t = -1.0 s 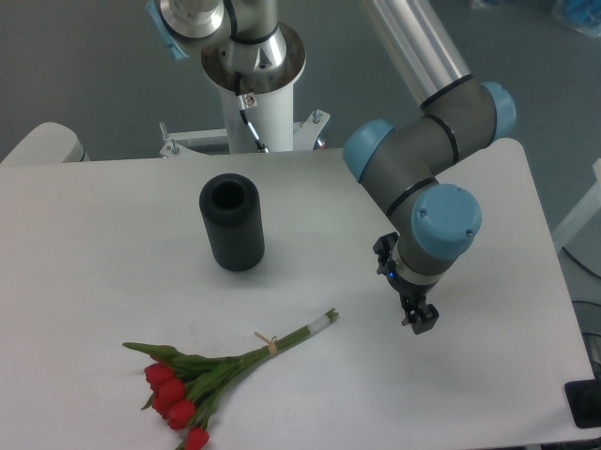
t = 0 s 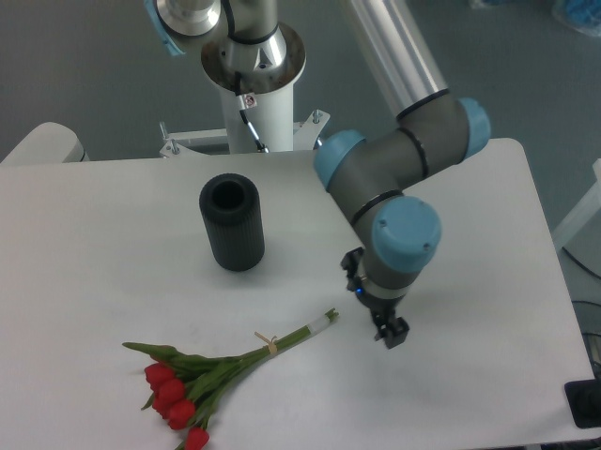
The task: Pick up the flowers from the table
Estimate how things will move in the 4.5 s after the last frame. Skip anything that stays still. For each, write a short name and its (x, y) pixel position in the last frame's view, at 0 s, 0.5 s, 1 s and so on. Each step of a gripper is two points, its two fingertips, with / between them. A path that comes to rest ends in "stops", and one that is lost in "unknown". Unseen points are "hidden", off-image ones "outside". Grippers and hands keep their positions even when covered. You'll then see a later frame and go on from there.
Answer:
bouquet of red tulips: (218, 375) (218, 375) (218, 375) (218, 375) (218, 375) (216, 376) (246, 367) (295, 350) (350, 328) (374, 315)
gripper: (383, 333)/(355, 287) (310, 354)/(285, 307) (271, 371)/(243, 328) (253, 385)/(223, 343) (244, 393)/(214, 355) (227, 379)/(221, 372) (245, 374)/(240, 368) (306, 354)/(302, 349) (365, 330)/(361, 325) (387, 319)/(382, 313)

